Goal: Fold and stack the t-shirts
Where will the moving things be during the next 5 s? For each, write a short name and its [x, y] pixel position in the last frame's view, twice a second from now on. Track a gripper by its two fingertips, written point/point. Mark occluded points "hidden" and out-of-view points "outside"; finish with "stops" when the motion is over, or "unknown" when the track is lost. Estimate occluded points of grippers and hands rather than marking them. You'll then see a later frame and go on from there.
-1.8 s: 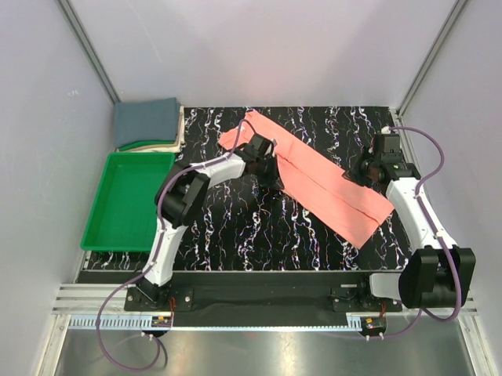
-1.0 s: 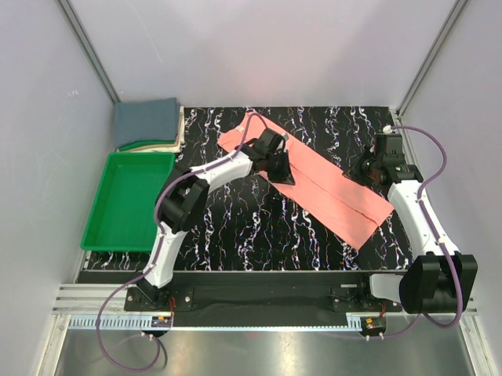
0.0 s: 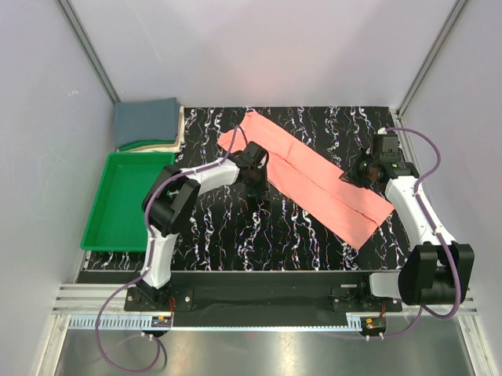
salmon pink t-shirt: [309, 179] [309, 179] [297, 187] [262, 185] [256, 186] stops
robot's left gripper: [269, 199]/[270, 199] [311, 189]/[311, 189] [291, 204]/[291, 204] [244, 196]/[245, 196] [236, 204]/[245, 203] [228, 247]/[240, 247] [236, 251]/[236, 251] [235, 250]/[235, 250] [225, 253]/[233, 252] [224, 252]/[234, 251] [227, 256]/[232, 256]
robot's right gripper: [341, 178]/[342, 178] [341, 177]/[342, 177] [339, 179]/[340, 179] [320, 203]/[320, 203] [300, 226]/[305, 228] [294, 246]/[302, 248] [298, 251]/[302, 252] [300, 252]/[300, 252] [297, 248]/[300, 249] [291, 237]/[292, 237] [273, 251]/[273, 251]

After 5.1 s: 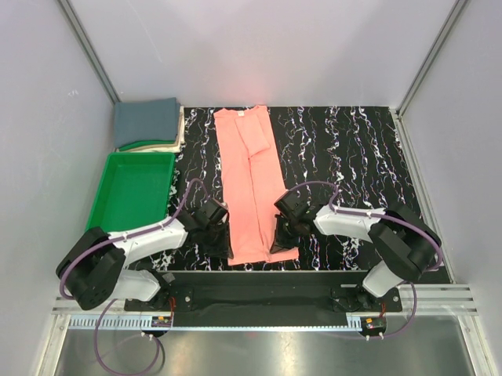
salmon pink t-shirt: [254, 187] [254, 187] [254, 187] [253, 188] [250, 191] [250, 191] [250, 191] [250, 188] [249, 179] [248, 168] [248, 161]
robot's left gripper: [228, 257]/[233, 256] [224, 256]/[233, 255] [224, 256]/[232, 256] [227, 258]/[233, 257] [218, 262]/[223, 261] [218, 262]/[224, 261] [221, 264]/[222, 264] [228, 256]/[228, 256] [227, 236]/[227, 236] [228, 191]/[228, 191] [224, 177]/[224, 177]
robot's right gripper: [272, 251]/[272, 251] [267, 246]/[267, 246] [267, 255]/[267, 255] [273, 246]/[280, 248] [288, 254]/[299, 257] [287, 259]/[294, 261] [287, 259]/[291, 261] [287, 250]/[287, 250] [283, 232]/[283, 232] [275, 193]/[275, 193] [277, 170]/[277, 170]

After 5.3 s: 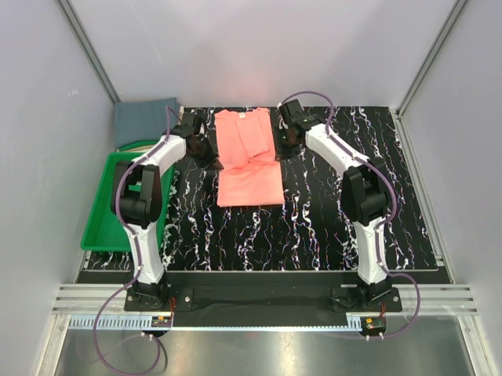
salmon pink t-shirt: [248, 159] [247, 156] [248, 154] [248, 154] [248, 154] [248, 154] [247, 157] [255, 170] [256, 175] stops
robot's left gripper: [222, 168]/[222, 168] [219, 163]/[219, 163] [216, 159]/[221, 155] [211, 173]/[220, 167] [214, 192]/[223, 187] [218, 194]/[222, 192] [220, 198]/[220, 198] [220, 209]/[220, 209] [213, 219]/[221, 216] [218, 225]/[228, 219] [227, 224]/[227, 223]
robot's right gripper: [277, 160]/[277, 160] [275, 153]/[275, 153] [272, 146]/[277, 146] [280, 174]/[292, 174] [275, 181]/[286, 182] [276, 191]/[285, 192] [281, 195]/[281, 195] [287, 212]/[287, 212] [290, 217]/[296, 219] [288, 220]/[295, 226] [288, 219]/[292, 223]

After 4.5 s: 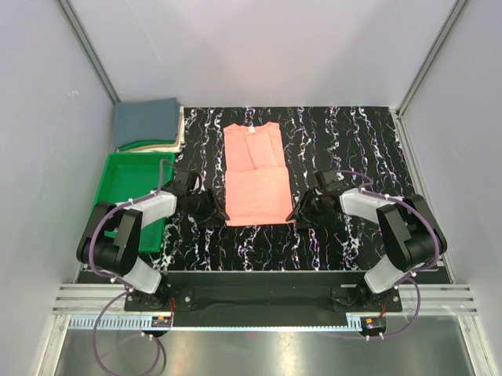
salmon pink t-shirt: [256, 175] [256, 176] [255, 177] [254, 179] [254, 179] [254, 179] [255, 181] [256, 182] stops
robot's left gripper: [219, 225]/[229, 218] [227, 224]/[227, 224] [227, 226]/[227, 226] [224, 228]/[226, 227] [219, 229]/[230, 223] [226, 228]/[228, 227] [218, 234]/[227, 228] [219, 236]/[231, 229] [221, 237]/[231, 231] [223, 236]/[231, 231] [225, 235]/[225, 235]
robot's right gripper: [287, 220]/[295, 226] [288, 219]/[292, 223] [290, 222]/[290, 222] [289, 219]/[294, 223] [287, 218]/[294, 224] [291, 224]/[291, 224] [288, 229]/[288, 229] stops

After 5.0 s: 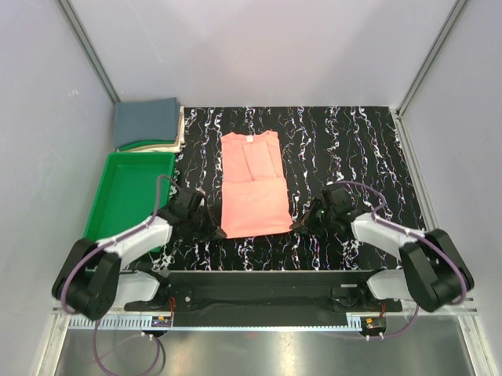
salmon pink t-shirt: [254, 186] [258, 184] [259, 177] [258, 167] [255, 162] [253, 162] [254, 163] [259, 170] [268, 183] [268, 181] [265, 176]
robot's left gripper: [225, 235]/[225, 235] [229, 220]/[229, 220] [225, 172]/[225, 172] [227, 142]/[227, 142] [224, 140]/[224, 140] [217, 142]/[222, 137] [218, 140]/[226, 135] [236, 148]/[236, 148] [246, 154]/[246, 154] [248, 148]/[248, 148] [248, 150]/[248, 150]
robot's right gripper: [292, 228]/[292, 228] [301, 209]/[301, 209] [294, 170]/[294, 170] [290, 139]/[290, 139] [280, 133]/[280, 133] [276, 144]/[284, 149] [279, 162]/[288, 166] [287, 187]/[288, 187] [289, 176]/[300, 182] [295, 166]/[305, 170] [297, 162]/[297, 162]

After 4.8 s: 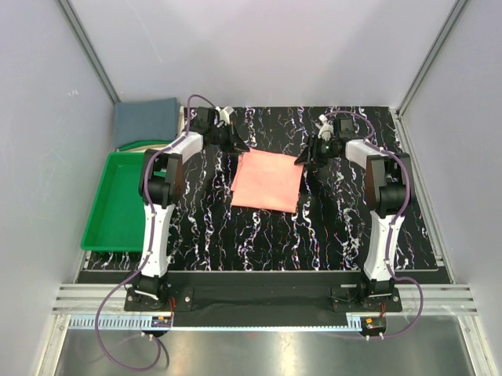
salmon pink t-shirt: [267, 180] [262, 171] [257, 164] [256, 166] [256, 166] [256, 164] [256, 163] [256, 163] [257, 164] [262, 170] [262, 174]
robot's left gripper: [249, 150]/[249, 150] [243, 140]/[243, 140] [228, 135]/[228, 135] [230, 135]/[233, 134] [222, 147]/[231, 143] [232, 150]/[239, 147] [224, 148]/[233, 144] [220, 155]/[231, 152] [226, 163]/[232, 161] [237, 172]/[238, 171] [231, 179]/[238, 175]
robot's right gripper: [296, 164]/[301, 165] [294, 156]/[294, 156] [285, 146]/[285, 146] [284, 142]/[290, 146] [288, 152]/[294, 156] [288, 152]/[289, 152] [286, 146]/[291, 150] [288, 150]/[298, 157] [286, 158]/[296, 165] [273, 177]/[282, 182] [277, 177]/[286, 181]

